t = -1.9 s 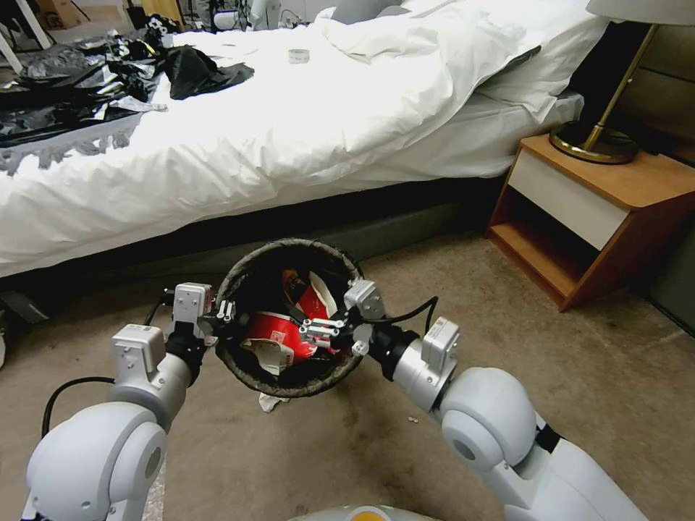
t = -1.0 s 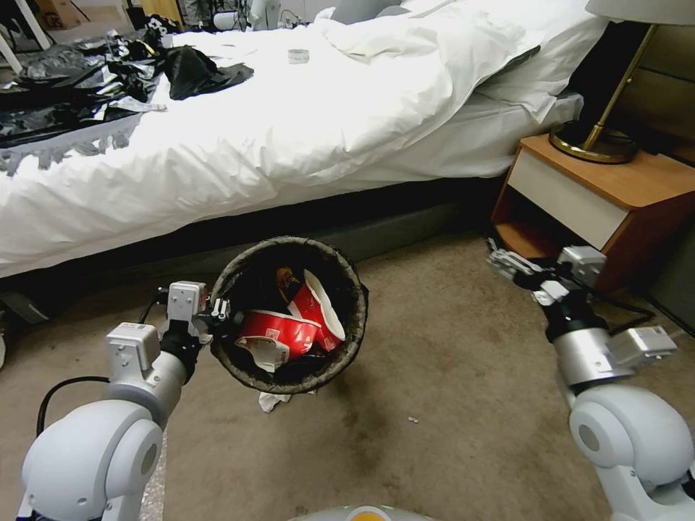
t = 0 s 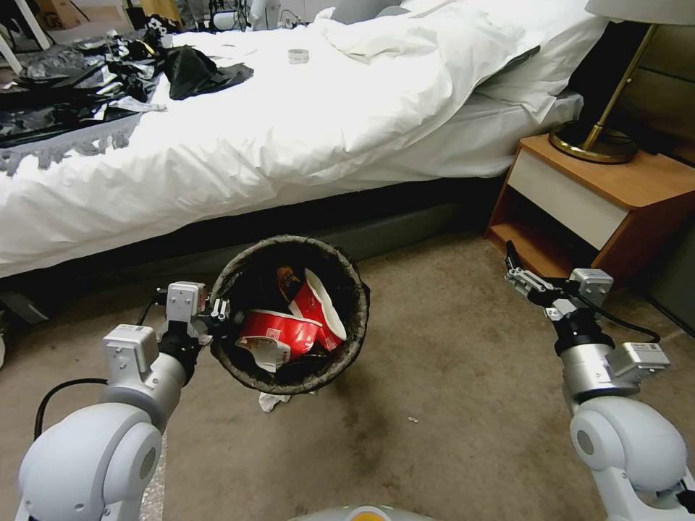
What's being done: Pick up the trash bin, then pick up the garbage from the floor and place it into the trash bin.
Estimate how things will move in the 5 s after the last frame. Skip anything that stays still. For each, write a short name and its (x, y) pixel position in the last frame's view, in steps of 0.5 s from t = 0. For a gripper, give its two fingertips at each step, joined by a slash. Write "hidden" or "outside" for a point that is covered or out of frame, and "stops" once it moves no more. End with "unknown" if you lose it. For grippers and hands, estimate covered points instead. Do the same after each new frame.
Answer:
crumpled white tissue: (287, 386) (287, 386) (287, 386) (289, 386) (295, 384) (304, 381) (325, 377) (343, 373) (364, 371) (384, 373) (404, 377)
robot's right gripper: (570, 246)/(511, 243) (556, 250)/(500, 247) (549, 252)/(494, 250) (549, 254)/(495, 251) (542, 253)/(489, 251) (539, 253)/(486, 251) (540, 253)/(487, 251) (539, 252)/(486, 250) (539, 251)/(486, 249) (537, 252)/(484, 250) (528, 254)/(476, 252)

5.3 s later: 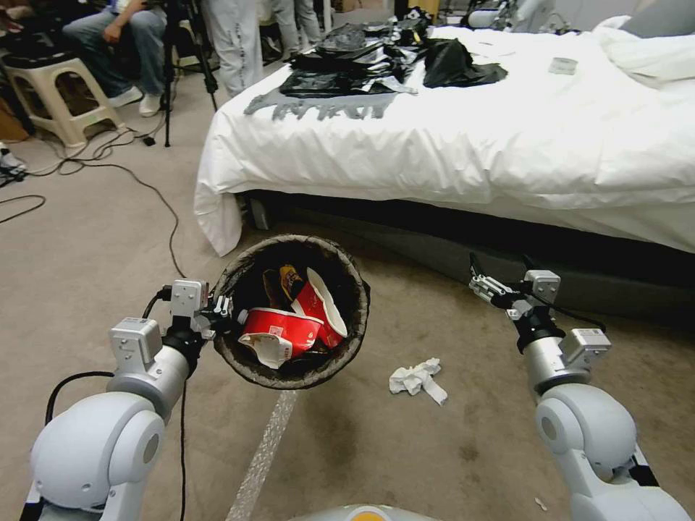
crumpled white tissue: (418, 381) (428, 385) (435, 388) (435, 388) (435, 388) (435, 386) (435, 385) (437, 384) (441, 382) (448, 371) (462, 311)
robot's right gripper: (525, 256)/(473, 254) (513, 260)/(463, 262) (475, 319)/(437, 333) (452, 371)/(418, 382) (445, 379)/(412, 387) (447, 373)/(414, 378) (450, 375)/(417, 379) (444, 376)/(426, 378) (437, 378)/(436, 378) (440, 370)/(440, 370) (459, 303)/(459, 303)

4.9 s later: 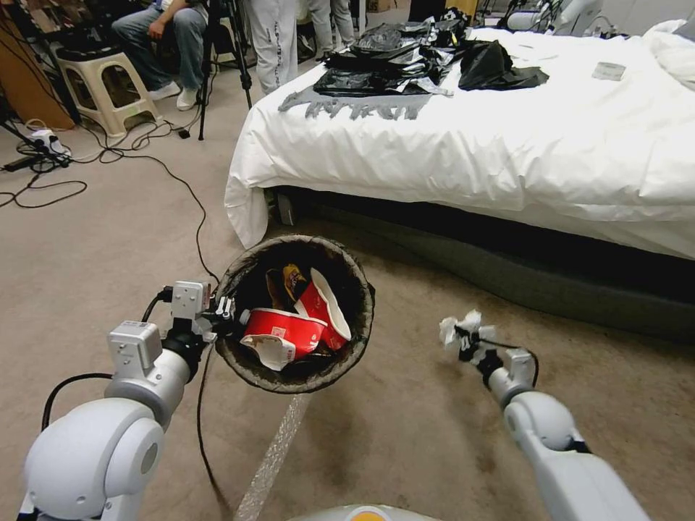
crumpled white tissue: (462, 331) (425, 257) (356, 255) (307, 280) (295, 300) (286, 321) (287, 320) (285, 319) (281, 317) stops
robot's left gripper: (233, 279)/(234, 279) (238, 281)/(238, 281) (244, 282)/(245, 282) (246, 283)/(247, 283) (247, 281)/(248, 281) (246, 281)/(247, 281) (244, 281)/(245, 281) (241, 280)/(241, 280) (237, 281)/(237, 281) stops
robot's right gripper: (457, 323)/(457, 323) (434, 238)/(434, 238) (338, 255)/(338, 255) (302, 285)/(302, 285) (304, 288)/(287, 303) (324, 275)/(283, 310) (379, 240)/(329, 269) (479, 214)/(422, 226) (489, 239)/(433, 248) (480, 247)/(425, 254) (479, 246)/(423, 253)

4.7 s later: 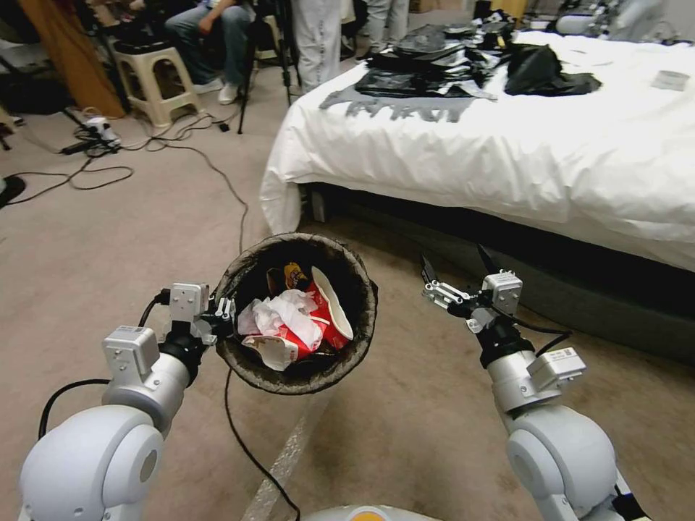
trash bin with black liner: (295, 314) (295, 314) (295, 312) (295, 312) (296, 312) (293, 312) (293, 310) (292, 310) (307, 329) (315, 351) (314, 361)
crumpled white tissue: (279, 315) (279, 316) (278, 314) (278, 314) (279, 314) (277, 314) (277, 313) (277, 313) (296, 335) (305, 359) (304, 369)
robot's left gripper: (232, 279)/(233, 279) (232, 280)/(232, 280) (231, 279)/(232, 279) (231, 277)/(232, 277) (232, 277)/(233, 277) (229, 277)/(230, 278) (230, 276)/(230, 276) (230, 278)/(231, 278) (249, 303)/(250, 303) (259, 331)/(260, 331) (258, 355)/(259, 355)

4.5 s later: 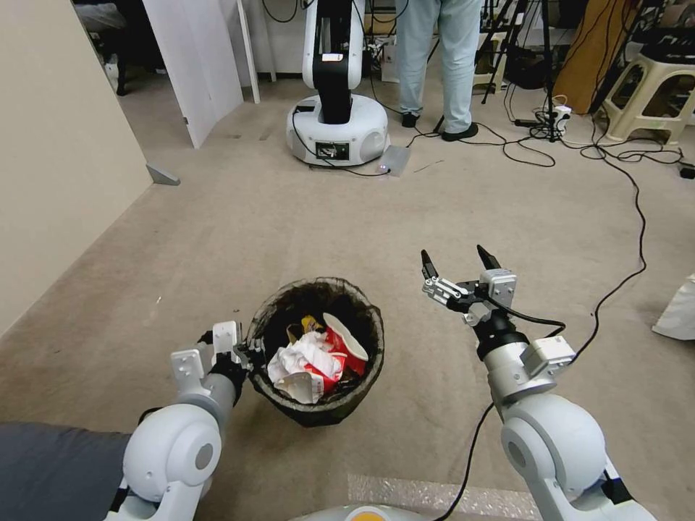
trash bin with black liner: (315, 351) (314, 361) (313, 372) (313, 380) stops
crumpled white tissue: (305, 359) (304, 369) (304, 378) (303, 385) stops
robot's left gripper: (259, 331)/(260, 331) (258, 355)/(259, 355) (260, 365)/(261, 365) (262, 368)/(262, 368) (255, 367)/(279, 362) (239, 360)/(284, 350) (221, 347)/(269, 338) (164, 313)/(222, 306) (143, 360)/(209, 352) (138, 364)/(206, 355) (139, 364)/(206, 354)
robot's right gripper: (479, 248)/(425, 253) (476, 249)/(422, 253) (477, 249)/(423, 254) (480, 249)/(426, 253) (480, 249)/(426, 253) (478, 249)/(424, 253) (478, 250)/(424, 255) (521, 280)/(462, 283) (532, 328)/(471, 331) (535, 335)/(473, 336) (535, 334)/(473, 336)

